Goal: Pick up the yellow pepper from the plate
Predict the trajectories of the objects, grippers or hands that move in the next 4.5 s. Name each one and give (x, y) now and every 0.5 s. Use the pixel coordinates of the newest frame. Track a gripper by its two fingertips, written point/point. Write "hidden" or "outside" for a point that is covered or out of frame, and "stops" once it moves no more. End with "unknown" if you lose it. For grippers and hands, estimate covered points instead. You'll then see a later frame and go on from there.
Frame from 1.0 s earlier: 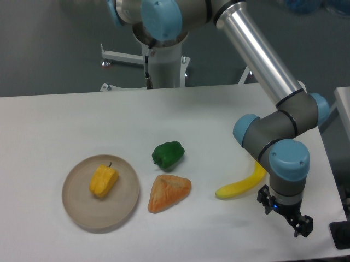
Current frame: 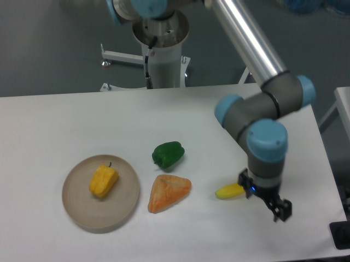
yellow pepper: (103, 181) (103, 181) (103, 181) (103, 181) (103, 181) (103, 181) (103, 181) (103, 181) (128, 182) (189, 183)
gripper: (277, 218)/(251, 197) (219, 182)/(194, 162) (151, 169)/(125, 154) (127, 179)/(100, 166) (121, 180)/(95, 166) (117, 178)/(92, 164) (114, 179)/(98, 170) (112, 178)/(99, 171) (132, 178)/(118, 171) (208, 183)/(194, 174)

